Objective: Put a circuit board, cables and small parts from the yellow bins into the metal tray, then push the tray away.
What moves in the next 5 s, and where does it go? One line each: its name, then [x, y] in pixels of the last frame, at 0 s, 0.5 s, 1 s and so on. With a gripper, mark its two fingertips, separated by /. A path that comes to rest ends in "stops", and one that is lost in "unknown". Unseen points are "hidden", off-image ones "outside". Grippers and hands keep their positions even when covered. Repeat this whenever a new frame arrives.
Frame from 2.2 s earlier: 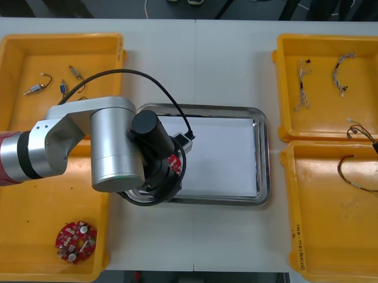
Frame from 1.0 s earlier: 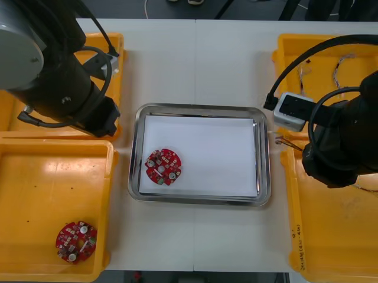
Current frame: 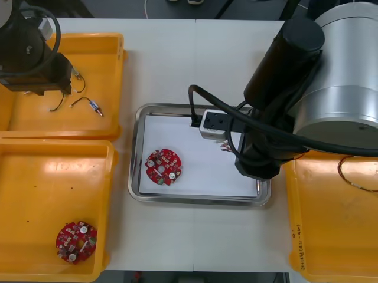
multicolored cable harness: [260, 155] [243, 161] [236, 165] [232, 168] stops
small silver-blue solenoid with wire: [89, 106] [89, 106] [89, 106] [89, 106] [89, 106] [89, 106] [90, 106] [91, 106] [92, 107] [89, 101] [88, 92]
left gripper: [61, 93]/[71, 81] [52, 96]/[77, 91] [65, 104]/[87, 96] [73, 106]/[94, 96] [79, 106]/[97, 94] [85, 111]/[102, 99] [89, 112]/[103, 103] [92, 112]/[101, 106] [94, 113]/[100, 108] [89, 107]/[96, 103] [88, 97]/[95, 94]
right gripper: [238, 160]/[240, 155] [219, 170]/[221, 165] [214, 175]/[216, 170] [212, 179]/[214, 175] [211, 180]/[214, 176] [211, 184]/[216, 172] [213, 176]/[220, 160] [217, 163]/[224, 146] [231, 140]/[240, 122] [255, 113]/[267, 97] [285, 86]/[304, 80]

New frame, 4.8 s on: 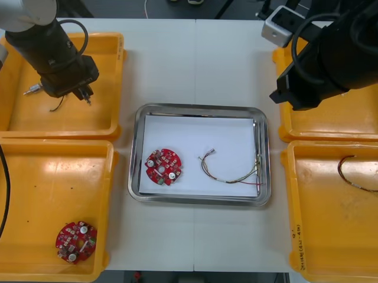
small silver-blue solenoid with wire: [83, 93] [96, 91] [126, 104] [149, 117] [156, 124] [157, 126] [164, 128] stops
left gripper: [83, 99]/[90, 95] [94, 95]/[102, 93] [123, 108]/[131, 107] [145, 120]/[153, 120] [152, 128]/[160, 128] [151, 129]/[161, 129] [144, 127]/[166, 128] [138, 121]/[162, 120] [132, 115]/[158, 113] [95, 96]/[121, 92] [62, 92]/[87, 86]
right gripper: [271, 98]/[287, 86] [306, 67]/[329, 70] [338, 54]/[363, 59] [357, 51]/[377, 55] [356, 52]/[377, 55] [341, 58]/[369, 60] [325, 62]/[350, 64] [316, 65]/[339, 68] [307, 68]/[329, 71] [301, 75]/[321, 79] [294, 83]/[314, 88]

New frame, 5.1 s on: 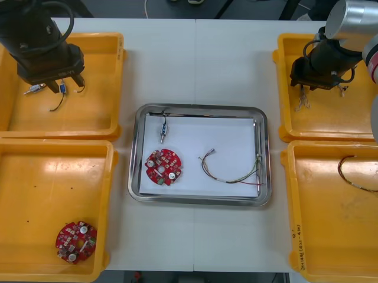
twisted white cable harness: [303, 85] [303, 85] [303, 85] [303, 85] [302, 85] [300, 85] [301, 86] [314, 78] [331, 67] [339, 46] [321, 48]
left gripper: [56, 92]/[81, 85] [48, 91]/[72, 85] [40, 89]/[64, 84] [35, 89]/[58, 84] [41, 89]/[63, 85] [47, 90]/[68, 86] [50, 92]/[70, 89] [52, 93]/[71, 90] [53, 93]/[72, 90] [56, 94]/[69, 91] [58, 94]/[66, 93]
right gripper: [293, 85]/[312, 90] [292, 86]/[312, 91] [291, 87]/[311, 92] [291, 89]/[309, 92] [294, 89]/[306, 92] [296, 90]/[302, 91] [298, 92]/[303, 93] [313, 81]/[319, 82] [331, 67]/[337, 68] [338, 48]/[344, 48] [320, 48]/[325, 47]

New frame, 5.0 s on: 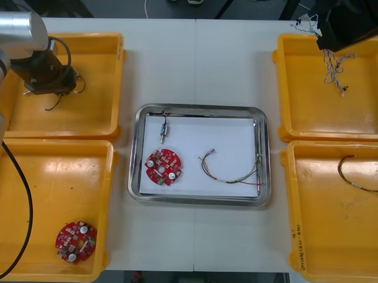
small blue solenoid with wire: [60, 94] [52, 85] [43, 77] [47, 74] [58, 74] [69, 75] [73, 75] [77, 75] [81, 75] [92, 79] [116, 90]
twisted white cable harness: [321, 48] [294, 67] [267, 85] [249, 101] [238, 114] [227, 127] stops
left gripper: [58, 94]/[66, 93] [52, 85]/[60, 85] [45, 77]/[54, 76] [49, 73]/[58, 73] [59, 73]/[68, 74] [70, 74]/[79, 74] [73, 73]/[82, 75] [77, 73]/[86, 75] [82, 72]/[90, 74] [92, 75]/[101, 77] [116, 87]/[125, 90]
right gripper: [320, 48]/[325, 47] [294, 67]/[298, 64] [268, 86]/[271, 81] [250, 102]/[253, 97] [238, 116]/[240, 112] [226, 131]/[228, 126] [226, 135]/[230, 124] [227, 139]/[232, 122] [237, 131]/[241, 111] [253, 104]/[258, 84] [291, 82]/[299, 63]

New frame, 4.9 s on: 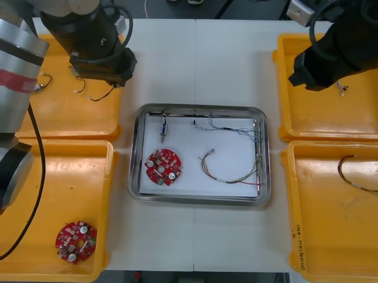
small blue solenoid with wire: [111, 87] [135, 101] [158, 116] [172, 127] [171, 131] [173, 133] [176, 134] stops
left gripper: [111, 84]/[120, 87] [135, 99]/[143, 102] [159, 114]/[167, 117] [172, 125]/[180, 128] [171, 129]/[178, 133] [172, 131]/[179, 135] [171, 131]/[183, 136] [167, 129]/[187, 136] [159, 122]/[181, 128] [142, 105]/[166, 109] [103, 82]/[128, 84]
right gripper: [291, 82]/[299, 63] outside outside outside outside outside outside outside outside [374, 150]/[377, 129] [335, 139]/[345, 117]

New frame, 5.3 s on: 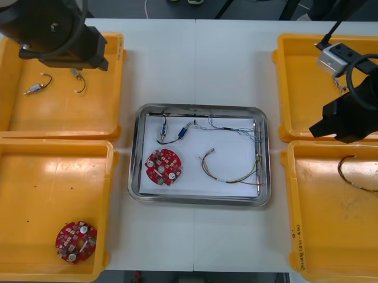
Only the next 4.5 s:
left gripper: [79, 69]/[105, 70] [43, 85]/[69, 84] [28, 113]/[50, 110] [10, 136]/[30, 134] [1, 150]/[21, 148] [0, 156]/[19, 154] stops
right gripper: [311, 133]/[325, 111] [284, 152]/[292, 129] [256, 164]/[261, 141] [216, 184]/[219, 162] [198, 200]/[199, 179] [195, 209]/[196, 189] [194, 211]/[195, 192] [194, 211]/[195, 194] [195, 205]/[196, 195] [195, 201]/[196, 196]

